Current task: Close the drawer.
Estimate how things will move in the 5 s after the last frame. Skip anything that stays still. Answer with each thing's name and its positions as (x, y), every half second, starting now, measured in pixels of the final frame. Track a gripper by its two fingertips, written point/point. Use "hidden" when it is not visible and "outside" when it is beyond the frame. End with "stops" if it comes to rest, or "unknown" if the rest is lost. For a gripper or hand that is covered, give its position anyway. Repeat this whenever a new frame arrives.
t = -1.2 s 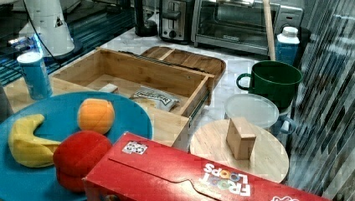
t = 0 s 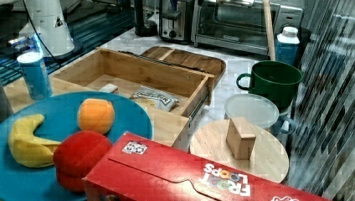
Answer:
wooden drawer: (136, 87) (136, 87) (136, 87) (136, 87) (136, 87) (131, 90) (123, 97) hidden hidden hidden hidden
silver snack packet: (154, 99) (154, 99) (154, 99) (154, 99) (154, 99) (149, 104) (140, 110) hidden hidden hidden hidden
black robot gripper: (173, 11)/(176, 11) (179, 24)/(182, 24) (180, 37)/(183, 37) (173, 47)/(176, 48) (166, 58)/(170, 59) (158, 66)/(162, 67) (150, 72)/(154, 73) (136, 86)/(140, 87) (122, 99)/(126, 100) stops

